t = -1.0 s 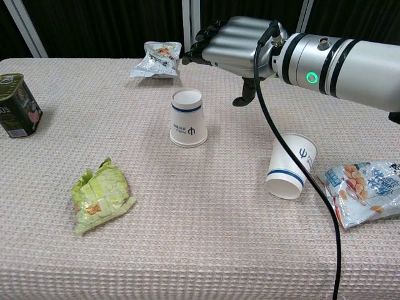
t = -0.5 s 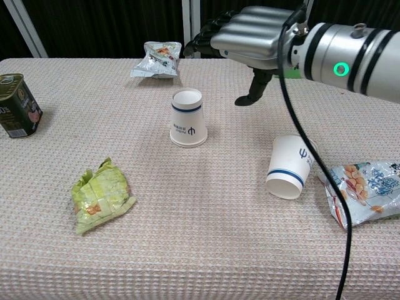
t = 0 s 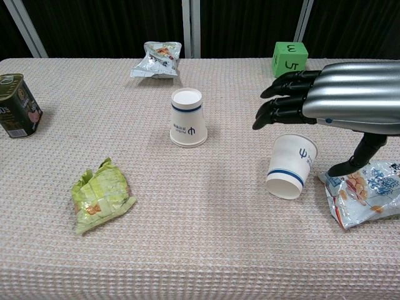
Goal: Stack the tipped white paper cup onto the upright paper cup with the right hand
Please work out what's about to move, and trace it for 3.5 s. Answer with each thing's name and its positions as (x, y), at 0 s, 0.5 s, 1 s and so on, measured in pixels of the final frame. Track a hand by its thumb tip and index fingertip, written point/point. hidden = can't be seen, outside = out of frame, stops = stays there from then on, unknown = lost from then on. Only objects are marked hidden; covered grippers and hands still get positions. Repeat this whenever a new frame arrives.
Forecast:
white paper cup with blue stripe: (291, 166) (291, 166) (283, 150) (230, 90) (186, 59) (182, 74) (186, 93) (188, 111)
five-fingered robot hand: (330, 173)/(254, 127) (325, 185)/(262, 159) (300, 175)/(257, 151) (231, 102)/(213, 77) (179, 52)/(179, 35) (174, 66)/(176, 50) (184, 80)/(185, 51) (198, 88)/(197, 39)

